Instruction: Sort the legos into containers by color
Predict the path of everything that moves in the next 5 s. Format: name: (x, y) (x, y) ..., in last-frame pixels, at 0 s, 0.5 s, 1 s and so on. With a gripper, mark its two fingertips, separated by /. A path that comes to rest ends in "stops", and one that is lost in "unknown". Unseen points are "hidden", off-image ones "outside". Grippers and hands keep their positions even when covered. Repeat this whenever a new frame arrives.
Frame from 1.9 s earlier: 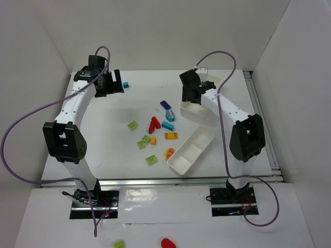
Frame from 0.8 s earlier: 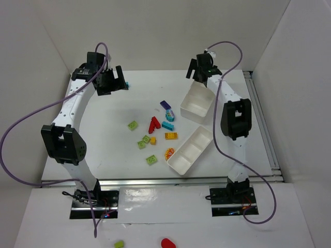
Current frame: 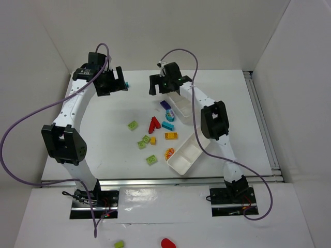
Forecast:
small teal brick: (126, 85) (126, 85) hidden hidden (126, 85) (126, 86) (127, 85) (160, 79) (169, 82) (166, 88) (165, 88)
robot's left gripper: (110, 94)/(126, 89) (113, 94)/(128, 89) (117, 95)/(130, 89) (119, 91)/(129, 87) (119, 85)/(128, 81) (121, 85)/(128, 82) (123, 85)/(128, 84) (157, 73)/(162, 72) (167, 82)/(171, 81) (164, 78)/(175, 76) (144, 72)/(160, 70)
robot's right gripper: (150, 93)/(163, 91) (159, 90)/(175, 87) (183, 90)/(202, 91) (192, 90)/(211, 92) (194, 92)/(212, 94) (193, 93)/(211, 96) (193, 94)/(211, 96) (196, 93)/(214, 97) (198, 93)/(217, 97) (197, 94)/(215, 98) (167, 123)/(183, 119)

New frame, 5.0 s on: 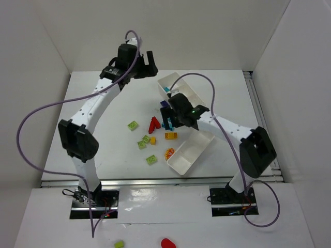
long teal brick: (168, 126) (168, 126) (169, 126) (167, 88) (169, 87) hidden (169, 86) stops
robot's left gripper: (140, 72)/(157, 70) (118, 107)/(135, 104) (119, 108)/(135, 105) (117, 106)/(134, 103) (116, 108)/(133, 105) (115, 107)/(132, 105) (114, 107)/(131, 105) (112, 108)/(129, 105) (112, 108)/(129, 106) (112, 108)/(129, 106) (115, 109)/(132, 107)
robot's right gripper: (166, 125)/(181, 120) (164, 129)/(177, 124) (167, 125)/(170, 123) (166, 92)/(170, 90) (168, 81)/(175, 80) (164, 97)/(176, 95) (163, 123)/(174, 121) (162, 118)/(174, 116) (163, 116)/(174, 114) (166, 110)/(176, 109) (171, 89)/(180, 89)

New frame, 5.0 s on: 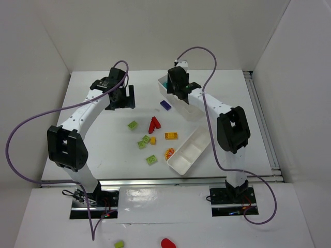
long yellow brick: (171, 136) (171, 136) (171, 136) (171, 136) (171, 136) (169, 135) (168, 127) hidden (197, 103) stops
robot's right gripper: (171, 88)/(181, 88) (176, 89)/(185, 89) (167, 78)/(177, 78) (178, 92)/(188, 92) (162, 132)/(177, 129) (163, 136)/(174, 135) (168, 116)/(180, 116) (187, 95)/(201, 98) (172, 121)/(187, 119) (161, 150)/(174, 143) (163, 160)/(175, 151)

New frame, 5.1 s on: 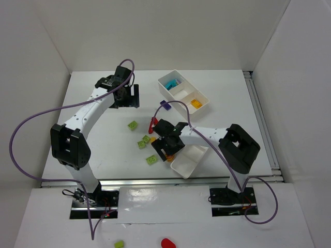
rounded orange printed brick: (170, 156) (165, 135) (184, 104) (186, 108) hidden hidden hidden hidden hidden (186, 108) (186, 108)
dark purple brick: (165, 105) hidden (165, 105) (165, 105) (165, 105) (164, 107) (161, 110) (158, 112) (157, 112) hidden hidden
robot's left gripper: (118, 107)/(136, 107) (119, 106)/(136, 106) (120, 105)/(137, 104) (119, 106)/(136, 105) (112, 112)/(129, 109) (107, 111)/(124, 107) (107, 111)/(124, 107) (108, 111)/(125, 107) (108, 111)/(125, 107) (111, 110)/(128, 107) (112, 110)/(129, 107)
robot's right gripper: (164, 160)/(175, 152) (162, 137)/(172, 131) (187, 96)/(199, 97) (170, 99)/(182, 98) (153, 106)/(165, 103) (153, 109)/(165, 106) (147, 113)/(157, 111) (149, 110)/(161, 107) (153, 113)/(158, 112) (173, 83)/(178, 83) (180, 85)/(185, 86)

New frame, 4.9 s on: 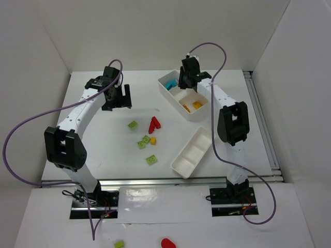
long red brick: (156, 122) (156, 122) (156, 122) hidden (159, 121) hidden hidden (200, 139) (200, 139) hidden (200, 139)
curved red brick: (152, 127) (152, 127) (152, 127) (152, 127) (150, 125) (149, 124) (149, 124) (149, 124) (149, 124) (147, 124) (157, 122)
robot's left gripper: (112, 110)/(129, 107) (112, 109)/(129, 107) (113, 109)/(129, 107) (113, 108)/(130, 106) (113, 108)/(130, 106) (116, 109)/(132, 107) (127, 111)/(143, 110) (125, 109)/(141, 108) (111, 106)/(127, 102) (107, 109)/(123, 103) (111, 111)/(128, 107)
robot's right gripper: (180, 84)/(186, 85) (176, 88)/(188, 88) (158, 129)/(170, 123) (157, 136)/(167, 131) (156, 123)/(160, 121) (183, 119)/(188, 118) (201, 133)/(207, 134) (184, 122)/(197, 123) (148, 131)/(161, 127) (143, 125)/(148, 124) (152, 121)/(156, 120)

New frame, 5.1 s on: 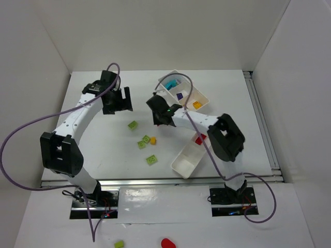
curved red brick: (159, 122) hidden (205, 142) (205, 143) (205, 143) (205, 143) (205, 143) (205, 143) (205, 143) hidden hidden
small yellow brick: (153, 141) (153, 141) (153, 141) (153, 141) (155, 139) (172, 119) (188, 110) (192, 109) hidden hidden hidden
robot's left gripper: (115, 113)/(131, 110) (145, 135)/(158, 138) (148, 142)/(160, 145) (150, 142)/(159, 144) (152, 140)/(158, 142) (171, 117)/(175, 118) (187, 108)/(191, 108) (183, 104)/(197, 104) (125, 93)/(141, 89) (108, 111)/(124, 106) (107, 117)/(123, 112)
robot's right gripper: (157, 120)/(161, 119) (199, 125)/(203, 127) (202, 131)/(214, 135) (203, 131)/(215, 135) (202, 131)/(214, 135) (207, 117)/(219, 122) (217, 112)/(230, 118) (212, 114)/(225, 119) (159, 141)/(173, 135) (145, 164)/(157, 153) (148, 162)/(155, 156)

